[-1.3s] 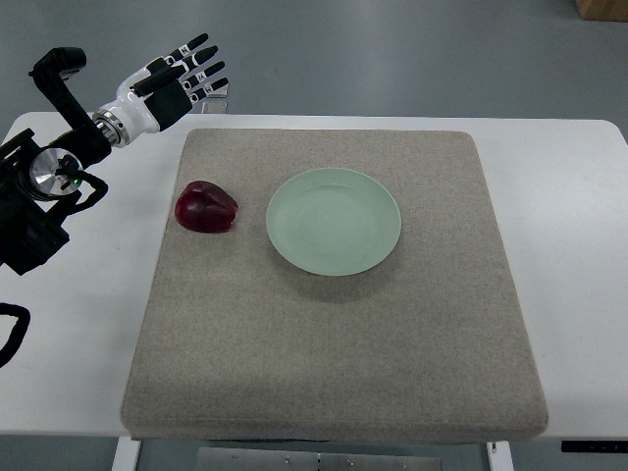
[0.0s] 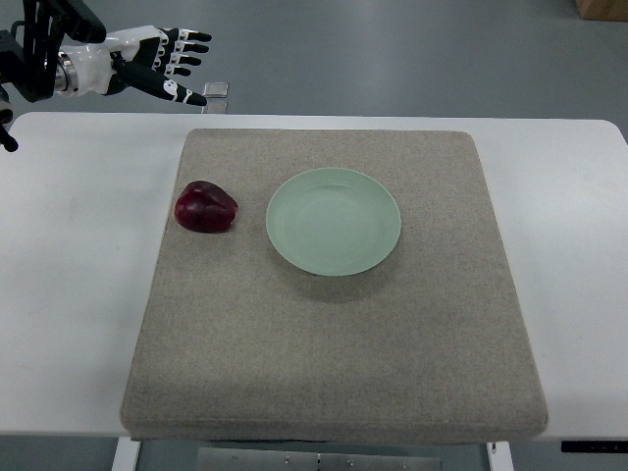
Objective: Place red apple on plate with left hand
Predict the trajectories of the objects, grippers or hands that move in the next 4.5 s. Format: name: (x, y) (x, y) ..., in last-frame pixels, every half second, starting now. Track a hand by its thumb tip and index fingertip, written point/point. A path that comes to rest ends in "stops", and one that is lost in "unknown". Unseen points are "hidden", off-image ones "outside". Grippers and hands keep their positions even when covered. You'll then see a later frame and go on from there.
red apple: (206, 207) (206, 207) (206, 207) (199, 211) (263, 199) (313, 203) (331, 216) stops
black and white robot hand: (205, 102)/(211, 38) (183, 186)/(223, 115) (184, 240)/(236, 179) (190, 241)/(230, 200) (255, 229)/(294, 192) (304, 232)/(346, 189) (331, 212)/(367, 140) (300, 131)/(311, 74) (258, 66)/(249, 43) (256, 70)/(248, 55)

